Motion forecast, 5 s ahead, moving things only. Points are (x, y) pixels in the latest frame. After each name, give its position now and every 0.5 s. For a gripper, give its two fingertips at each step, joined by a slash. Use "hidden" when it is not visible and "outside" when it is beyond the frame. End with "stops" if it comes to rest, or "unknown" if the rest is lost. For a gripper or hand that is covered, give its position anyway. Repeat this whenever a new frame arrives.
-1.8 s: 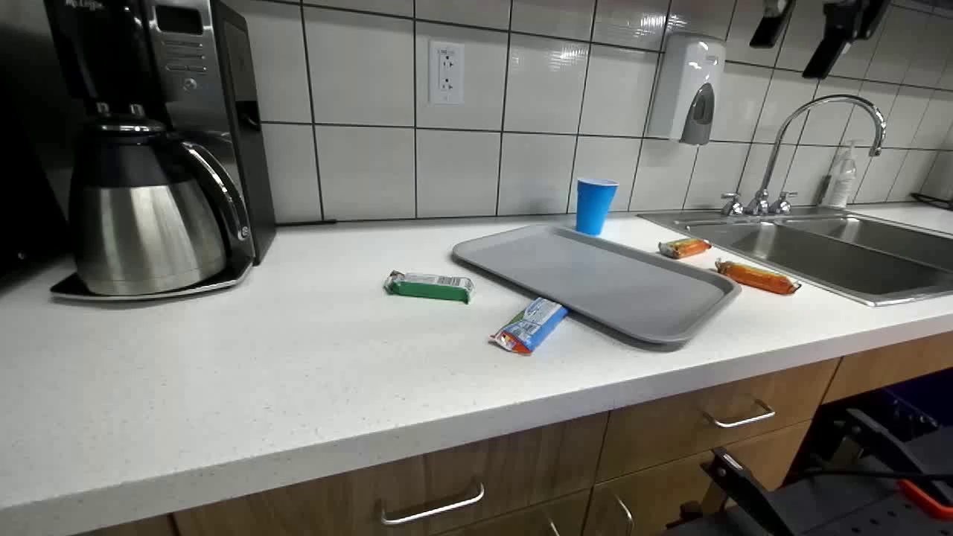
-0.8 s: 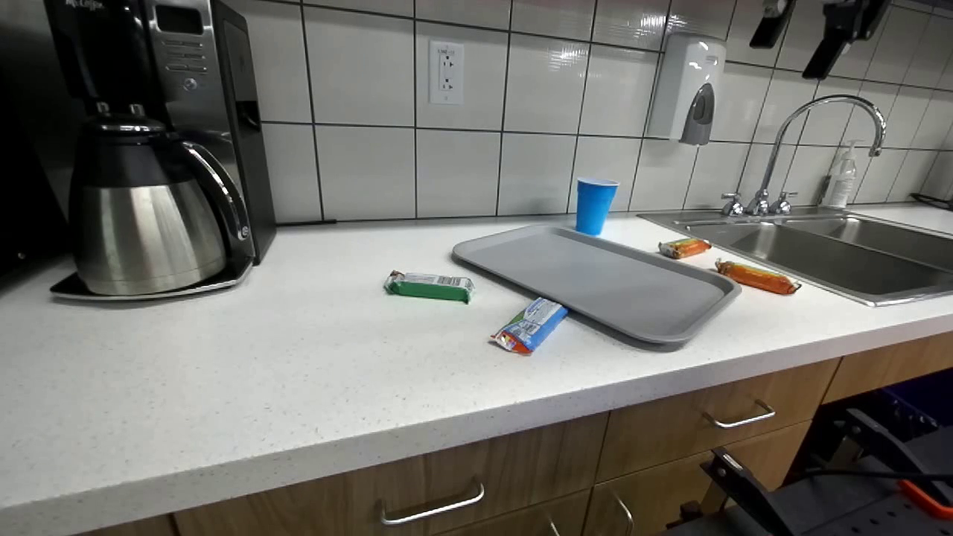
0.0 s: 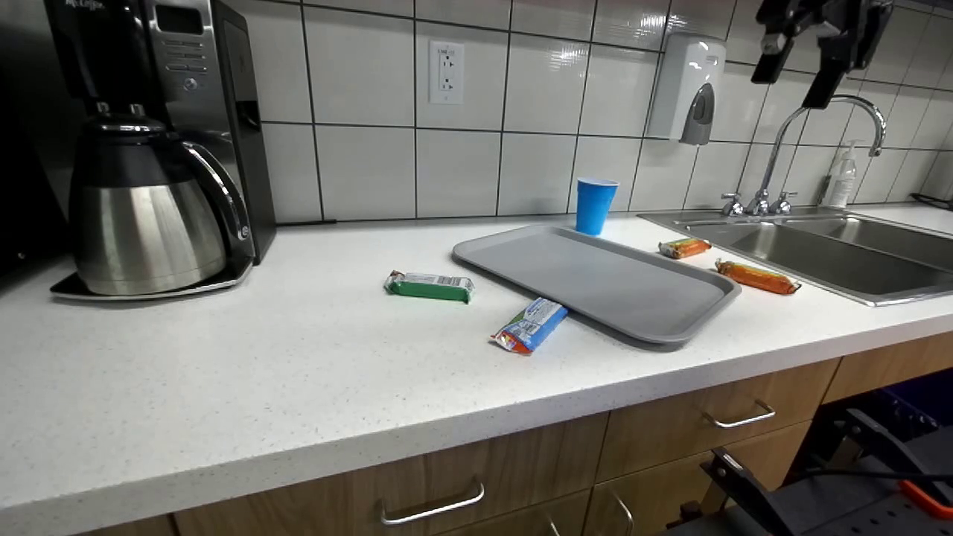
gripper: (808, 108)/(766, 86) (826, 138)/(791, 129) (831, 166)/(799, 161) (825, 193)/(792, 191) (811, 213)/(780, 215) (804, 224)/(779, 229) (800, 237)/(778, 243) (792, 247)/(773, 256) (787, 254)/(771, 266) (774, 256)/(759, 268) (772, 264)/(760, 278)

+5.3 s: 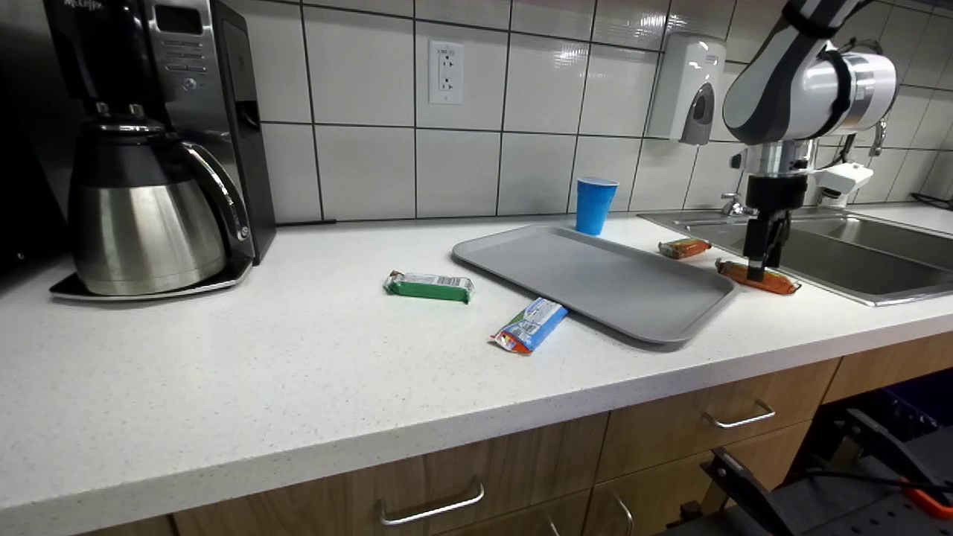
orange snack bar: (758, 277) (757, 271) (757, 265) (745, 255) (725, 244) (705, 251) (689, 263) (684, 273) (683, 280) stops
gripper: (769, 267)/(757, 281) (765, 277)/(759, 284) (765, 274)/(760, 280) (757, 247)/(751, 254) (732, 244)/(726, 250) (706, 256)/(701, 262) (693, 267)/(687, 274) (691, 275)/(683, 281) (693, 280)/(681, 289) (697, 260)/(676, 272) (700, 231)/(671, 236)

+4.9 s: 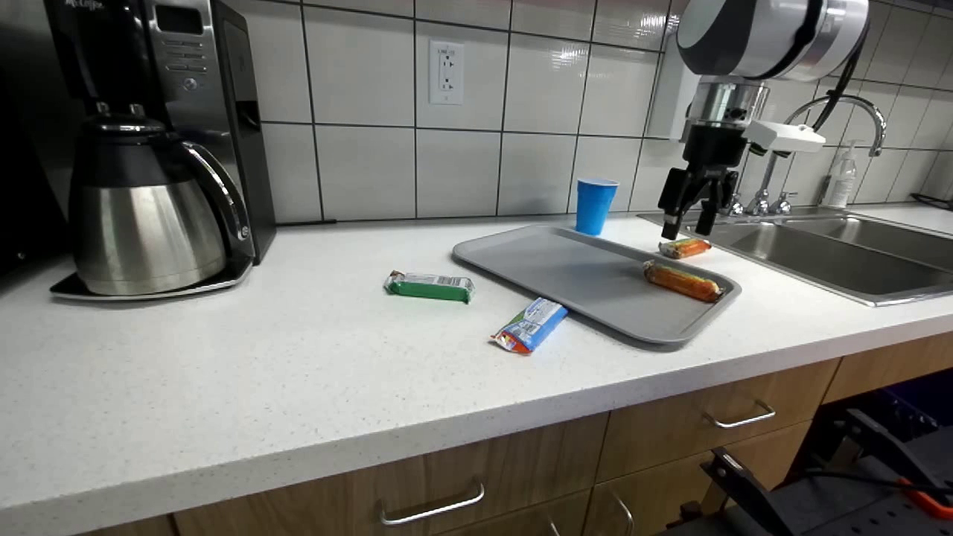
gripper: (699, 234)/(671, 240) (708, 223)/(675, 225) (709, 223)/(675, 225) (708, 221)/(673, 223) (719, 214)/(677, 214) (721, 217)/(673, 214) (708, 229)/(661, 225) (703, 241)/(656, 235) (701, 247)/(655, 241) (702, 249)/(655, 244) (702, 251)/(662, 246)

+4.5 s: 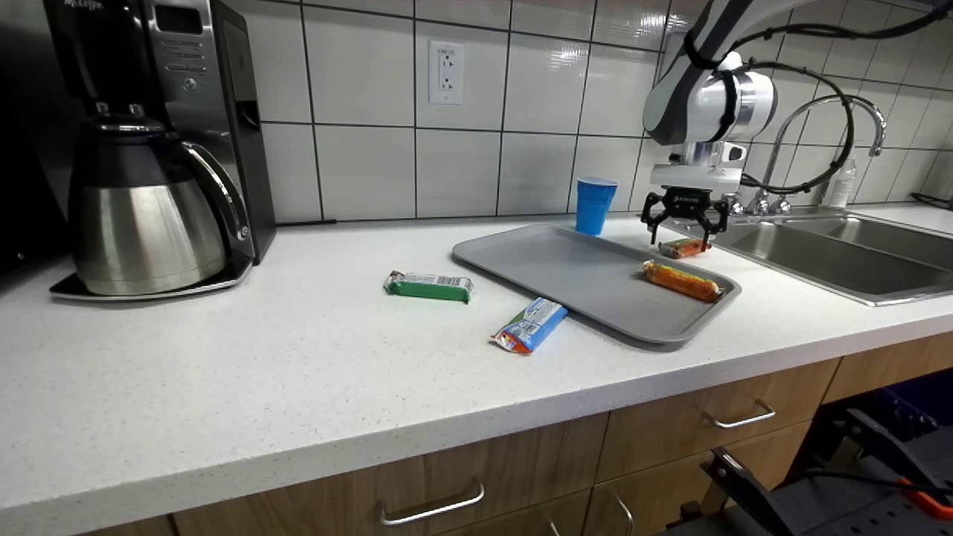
orange and yellow-green snack bar: (685, 247) (683, 247) (681, 247) (671, 236) (661, 223) (648, 219) (634, 227) (622, 234) (618, 241) (613, 248) (606, 253)
gripper: (702, 249)/(655, 244) (703, 250)/(661, 246) (693, 253)/(671, 250) (692, 239)/(671, 236) (679, 222)/(658, 220) (654, 223)/(632, 221) (637, 230)/(616, 229) (627, 240)/(606, 241) (623, 245)/(602, 247) (621, 249)/(600, 250) (632, 236)/(590, 240)

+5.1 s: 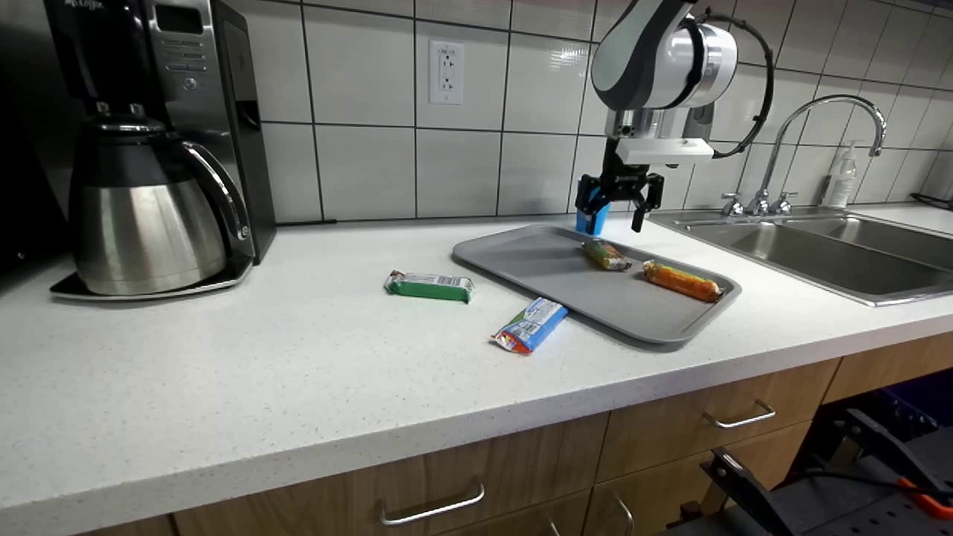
gripper: (633, 230)/(591, 234) (635, 227)/(594, 231) (635, 227)/(594, 231) (634, 228)/(592, 232) (613, 226)/(573, 232) (584, 226)/(547, 234) (552, 224)/(518, 233) (520, 226)/(490, 239) (492, 232)/(465, 247) (466, 243)/(442, 260) (444, 259)/(423, 280)

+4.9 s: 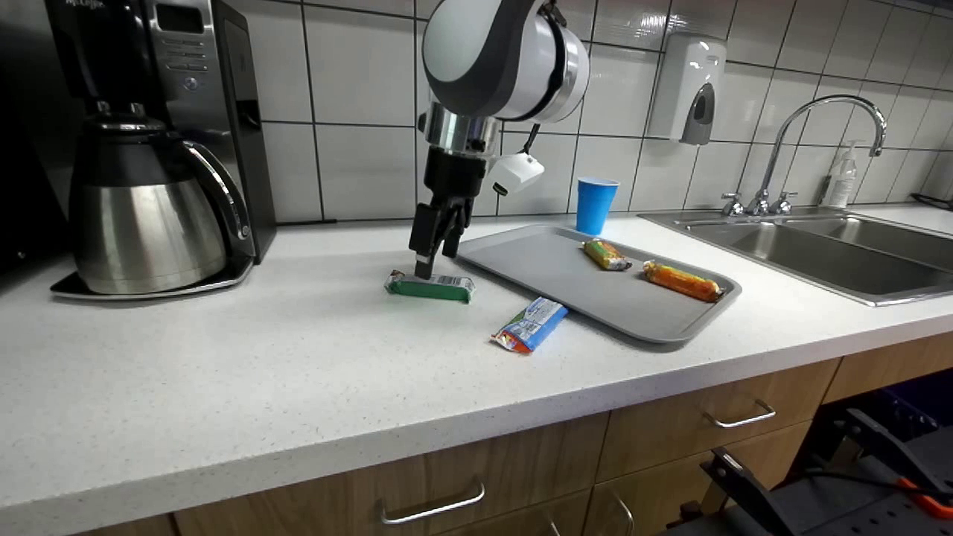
green snack bar: (429, 286) (429, 286) (429, 286) (432, 285) (438, 275) (452, 261) (477, 253) (502, 245) (522, 248) (530, 257) (529, 264)
gripper: (446, 256)/(425, 277) (439, 271)/(423, 295) (439, 271)/(424, 296) (440, 282)/(434, 294) (445, 277)/(439, 289) (451, 248)/(445, 260) (482, 234)/(474, 244) (508, 237)/(499, 246) (531, 247)/(521, 256) (542, 246)/(523, 261) (553, 235)/(527, 253)

